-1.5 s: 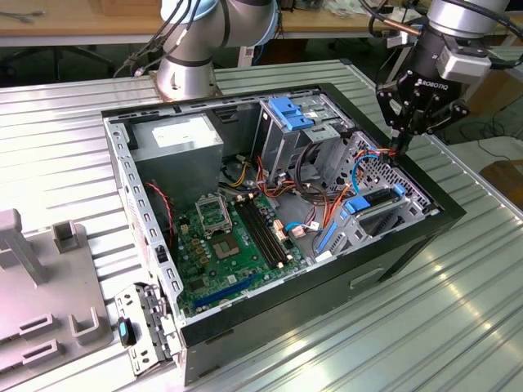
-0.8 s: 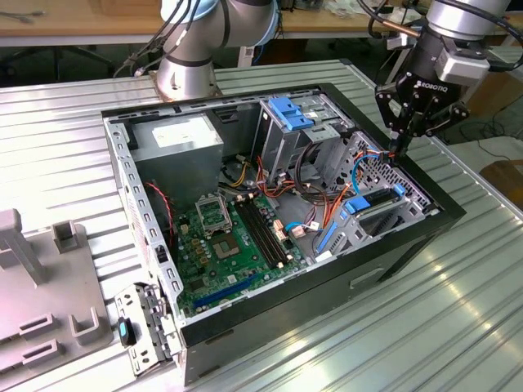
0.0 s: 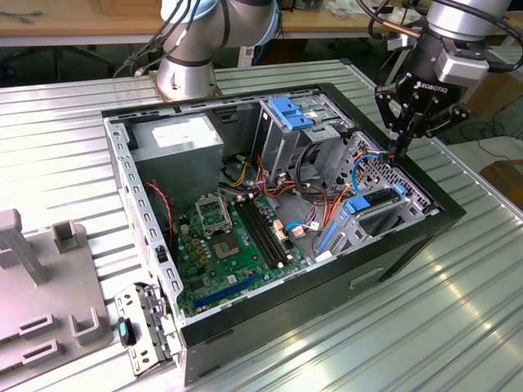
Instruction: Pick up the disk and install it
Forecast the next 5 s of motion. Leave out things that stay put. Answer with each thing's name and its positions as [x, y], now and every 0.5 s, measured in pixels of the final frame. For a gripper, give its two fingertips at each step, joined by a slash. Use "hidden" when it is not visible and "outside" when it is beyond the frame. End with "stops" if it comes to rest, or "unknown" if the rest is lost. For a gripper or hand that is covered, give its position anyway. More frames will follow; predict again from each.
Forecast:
gripper: [397, 150]/[402, 151] [397, 150]/[402, 151] [397, 151]/[402, 151] [397, 151]/[401, 152] [397, 151]/[401, 152] [398, 152]/[402, 153] [398, 154]/[402, 155] [397, 155]/[401, 156] [395, 157]/[399, 158] stops

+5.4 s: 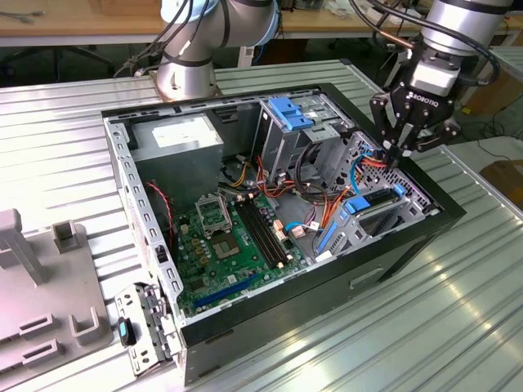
gripper: [392, 161]/[396, 162] [390, 163]/[394, 165] [387, 165]/[391, 167] [386, 165]/[390, 167] [386, 165]/[389, 167] [384, 166]/[387, 168] [383, 166]/[386, 168] [387, 171]/[391, 173] stops

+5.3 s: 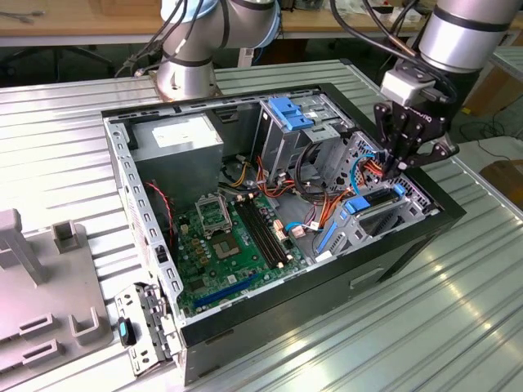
gripper: [392, 171]/[395, 174] [394, 174]/[398, 177] [393, 175]/[396, 178] [393, 177]/[396, 179] [391, 178]/[394, 181] [388, 179]/[391, 182] stops

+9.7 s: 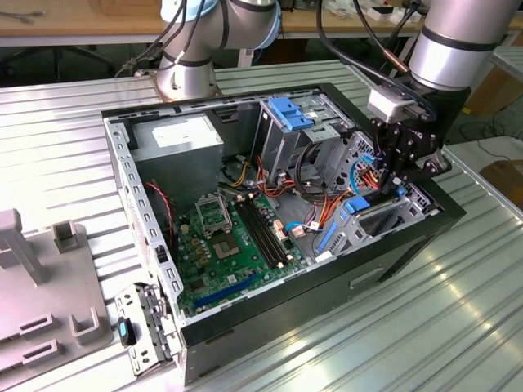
gripper: [388, 186]/[391, 189] [387, 182]/[394, 188] [392, 182]/[393, 183] [393, 182]/[393, 183] [392, 182]/[393, 183] [394, 180]/[395, 180] [397, 176]/[397, 176] [403, 163]/[403, 164] [393, 156]/[394, 157] [389, 152]/[389, 152] [389, 152]/[395, 157]

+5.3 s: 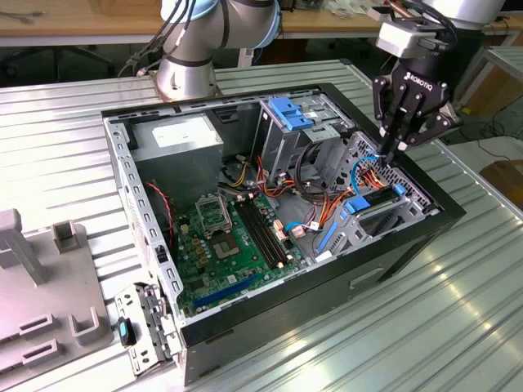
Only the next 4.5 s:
gripper: [387, 153]/[395, 159] [382, 154]/[393, 163] [382, 154]/[393, 162] [381, 154]/[393, 162] [385, 158]/[388, 161] [387, 161]/[391, 163] [393, 170]/[396, 172] [382, 176]/[385, 179] [385, 183]/[388, 186] [382, 184]/[385, 187]

